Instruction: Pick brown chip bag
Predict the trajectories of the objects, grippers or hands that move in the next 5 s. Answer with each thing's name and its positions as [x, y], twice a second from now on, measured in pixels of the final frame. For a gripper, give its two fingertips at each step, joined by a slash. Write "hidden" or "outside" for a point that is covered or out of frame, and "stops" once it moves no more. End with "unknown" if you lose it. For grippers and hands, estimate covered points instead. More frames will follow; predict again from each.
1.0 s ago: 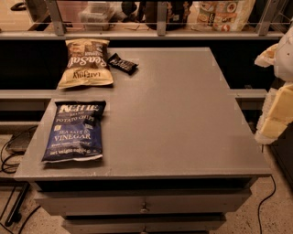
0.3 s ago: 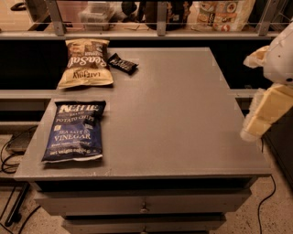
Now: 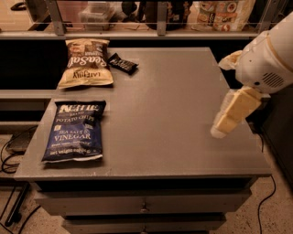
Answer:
robot gripper: [216, 134]/[220, 65] [189, 123]/[199, 60] [184, 123]/[196, 62] [160, 118]/[175, 62] [138, 110]/[154, 60] [124, 106]/[140, 62] [124, 104]/[140, 61] [112, 98]/[130, 58] [100, 93]/[119, 55] [92, 89]/[112, 54] [84, 87]/[103, 54]

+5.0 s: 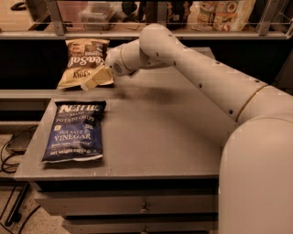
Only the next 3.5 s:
brown chip bag: [87, 64] [84, 63] [81, 63] [81, 61] [81, 59] [86, 52] [93, 33] [98, 18]
robot gripper: [84, 87]/[103, 54] [82, 84]/[98, 58] [80, 81]/[93, 62] [82, 72]/[87, 66] [84, 65]/[87, 61] [88, 45]/[91, 40] outside outside

